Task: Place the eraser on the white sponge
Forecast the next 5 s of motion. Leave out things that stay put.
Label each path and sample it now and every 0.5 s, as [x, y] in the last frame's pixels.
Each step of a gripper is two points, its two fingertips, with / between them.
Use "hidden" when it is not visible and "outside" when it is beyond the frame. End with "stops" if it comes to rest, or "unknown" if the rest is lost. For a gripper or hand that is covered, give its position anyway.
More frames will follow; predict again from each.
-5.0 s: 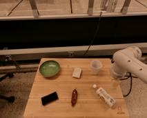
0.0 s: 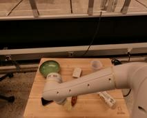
robot's right gripper: [70, 107]/[56, 95] [67, 111]/[53, 100] [66, 116]/[52, 105] outside/[51, 110] outside/[50, 115] outside/[50, 117] outside [58, 116]/[44, 107] [54, 105]/[41, 95] [54, 103]/[43, 93] [52, 101]/[46, 96]

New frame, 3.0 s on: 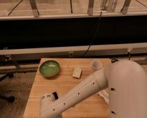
black eraser: [50, 98] hidden [50, 98] [50, 98] [50, 98] [52, 97] [54, 96] [57, 95] [59, 94] [61, 93] [64, 92]
robot's right gripper: outside [58, 116]/[44, 107] [54, 105]/[41, 95] [54, 103]/[43, 93] [52, 101]/[46, 96] [49, 98]/[49, 97] [48, 95]/[48, 94] [48, 91]/[47, 90] [51, 90]/[50, 90] [54, 89]/[53, 88] [57, 88]/[56, 87]

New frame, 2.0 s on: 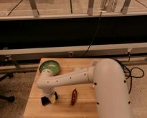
black eraser: [50, 98] [52, 97] [54, 96] [57, 95] [59, 94] [61, 93] [64, 92] [66, 91] [68, 89] [70, 88] [73, 87]
robot's right gripper: [52, 101]/[46, 96] [49, 98]/[49, 97] [48, 95]/[48, 94] [48, 91]/[47, 90] [51, 90]/[50, 90] [54, 89]/[53, 88] [57, 88]/[56, 87] [60, 86]/[60, 85] [66, 84]/[65, 84] [71, 84]/[70, 84] [73, 86]/[72, 85]

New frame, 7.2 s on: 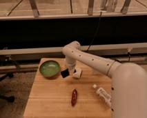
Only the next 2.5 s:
black eraser: [68, 72] [74, 70] [76, 70] [77, 70] [80, 72] [81, 72]
robot's right gripper: [68, 72]/[68, 71] [73, 69]/[73, 69] [77, 73]/[73, 66] [80, 73]/[73, 63] [80, 72]/[73, 61] [80, 72]/[73, 61]

